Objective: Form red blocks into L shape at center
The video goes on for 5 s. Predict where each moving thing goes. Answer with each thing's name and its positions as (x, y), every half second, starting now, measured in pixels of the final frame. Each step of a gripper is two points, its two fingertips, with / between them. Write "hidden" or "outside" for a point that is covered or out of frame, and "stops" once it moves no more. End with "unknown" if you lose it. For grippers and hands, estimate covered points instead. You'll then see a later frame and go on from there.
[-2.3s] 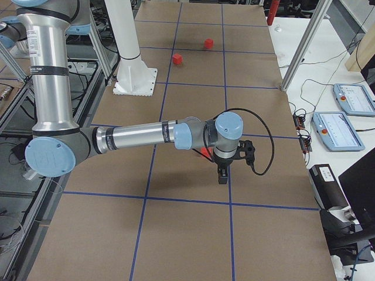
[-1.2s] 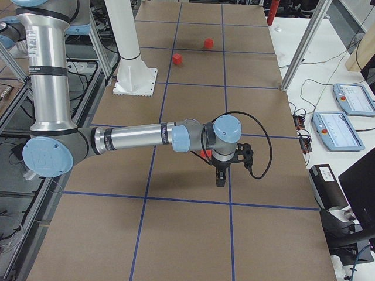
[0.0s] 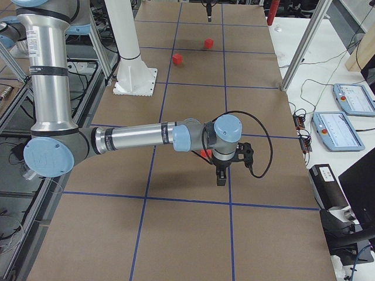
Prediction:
robot's left gripper: (209, 18)/(209, 22) (197, 32)/(201, 37) (187, 40)/(194, 46) (178, 47)/(185, 53) (175, 50)/(182, 56) (175, 51)/(182, 57) (176, 54)/(183, 60) (176, 54)/(183, 61) (176, 53)/(183, 59) (175, 48)/(182, 55) (174, 48)/(181, 55)

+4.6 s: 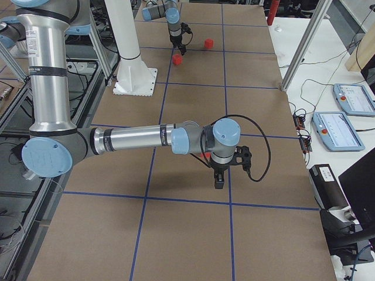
red cube: (177, 59) (177, 59) (177, 59) (177, 59) (178, 58) (180, 57) (185, 57) (195, 62) (205, 71) (212, 77) (213, 80)
robot's left gripper: (175, 48)/(182, 54) (174, 49)/(181, 56) (174, 50)/(181, 57) (173, 53)/(180, 60) (174, 54)/(179, 60) (176, 55)/(180, 59) (182, 52)/(186, 56) (195, 59)/(197, 64) (207, 68)/(208, 73) (214, 75)/(215, 80) (217, 77)/(218, 83)

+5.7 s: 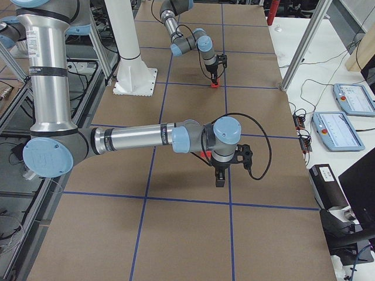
red cube: (206, 151) (206, 151) (206, 151) (206, 151) (206, 151) (206, 151) (206, 152) (207, 148) (208, 144) (209, 138) (206, 116)
robot's left gripper: (216, 78)/(216, 84) (215, 79)/(215, 85) (216, 74)/(216, 84) (227, 60)/(229, 68) (233, 40)/(235, 46) (233, 34)/(235, 40) (233, 33)/(235, 39) (233, 33)/(235, 39) (232, 32)/(235, 38) (230, 26)/(231, 31) (226, 17)/(226, 22)
robot's right gripper: (217, 163)/(219, 183) (218, 163)/(219, 183) (218, 163)/(219, 182) (221, 150)/(224, 169) (218, 137)/(221, 153) (212, 138)/(214, 153) (205, 143)/(208, 157) (204, 144)/(206, 158) (205, 144)/(206, 152) (215, 115)/(217, 123) (208, 78)/(210, 84)

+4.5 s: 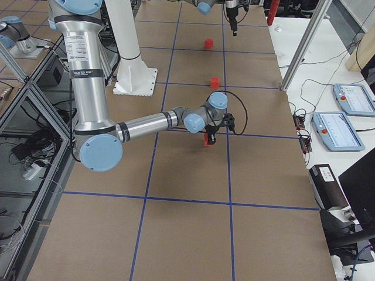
red cube: (209, 139) (206, 117) (204, 95) (201, 74) (203, 76) (205, 79) (207, 80) (207, 81) stops
robot's left gripper: (230, 27)/(231, 32) (226, 17)/(226, 23) stops
robot's right gripper: (214, 119)/(216, 126) (210, 80)/(211, 86) (199, 68)/(200, 73) (200, 71)/(200, 76) (202, 74)/(202, 79) (205, 76)/(205, 81) (206, 78)/(207, 83) stops

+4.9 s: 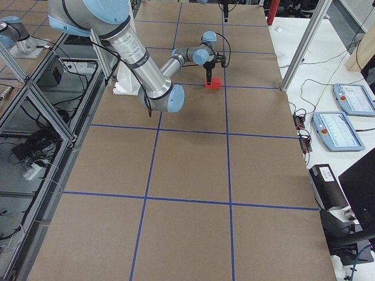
robot's left gripper: (224, 16)/(225, 22) (223, 16)/(224, 22) (218, 21)/(219, 26) (213, 30)/(214, 35) (209, 30)/(213, 35) (208, 32)/(214, 36) (206, 37)/(213, 41) stops
robot's right gripper: (208, 78)/(209, 84) (212, 72)/(212, 81) (221, 69)/(221, 79) (230, 78)/(231, 88) (231, 81)/(233, 92) (231, 82)/(233, 93) (231, 83)/(232, 94) (231, 84)/(232, 95) stops

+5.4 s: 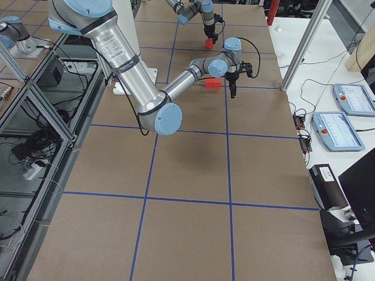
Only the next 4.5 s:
red cube: (209, 43) (214, 46) (219, 48) (222, 50) hidden hidden hidden hidden hidden hidden
robot's left gripper: (209, 40)/(213, 43) (211, 40)/(215, 43) (216, 41)/(221, 44) (221, 49)/(227, 51) (220, 56)/(227, 57) (218, 63)/(225, 64) (215, 70)/(222, 71) (212, 72)/(219, 73) stops
robot's right gripper: (231, 87)/(232, 98) (230, 86)/(232, 97) (232, 91)/(233, 102) (234, 98)/(236, 109) stops

